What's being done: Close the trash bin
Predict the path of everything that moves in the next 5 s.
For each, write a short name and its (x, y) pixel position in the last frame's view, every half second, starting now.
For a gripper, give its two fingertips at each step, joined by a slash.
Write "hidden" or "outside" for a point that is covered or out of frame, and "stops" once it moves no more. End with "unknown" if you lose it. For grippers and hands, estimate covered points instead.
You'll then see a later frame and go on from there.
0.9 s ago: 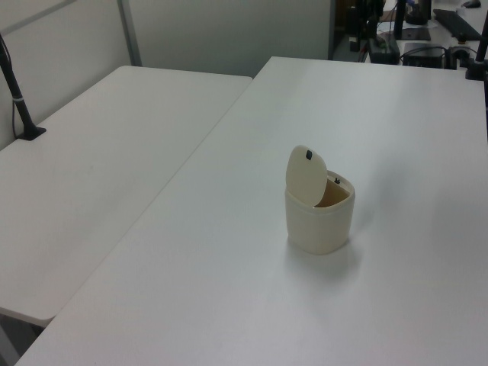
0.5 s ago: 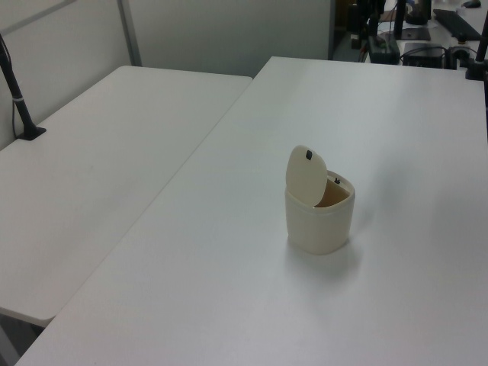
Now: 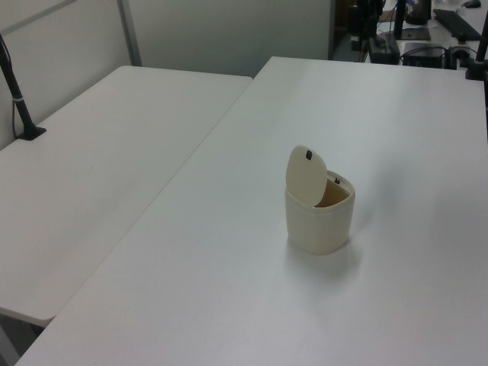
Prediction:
cream trash bin lid: (307, 176) (307, 176) (307, 176) (307, 176) (307, 176) (307, 176) (307, 176) (307, 176) (312, 177) (317, 179) (320, 186)
gripper: (371, 39)/(357, 52) (369, 43)/(355, 56) (364, 50)/(357, 60) (352, 67)/(353, 68) (342, 83)/(342, 83) (315, 102)/(315, 102) (290, 133)/(291, 133) (289, 163)/(289, 163) (320, 157)/(321, 157) (332, 156)/(332, 156) (333, 174)/(333, 174)

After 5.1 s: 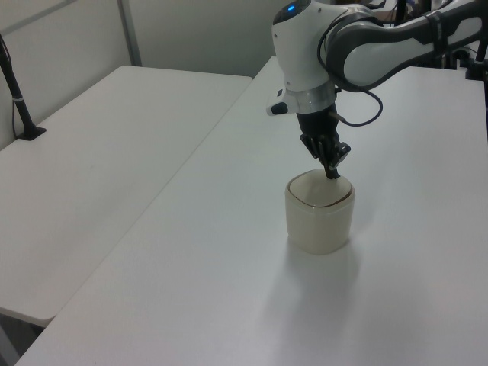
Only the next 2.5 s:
gripper: (333, 177)/(333, 177) (332, 181)/(333, 181) (330, 170)/(330, 170) (352, 96)/(353, 97) (378, 41)/(378, 52) (381, 37)/(371, 50)

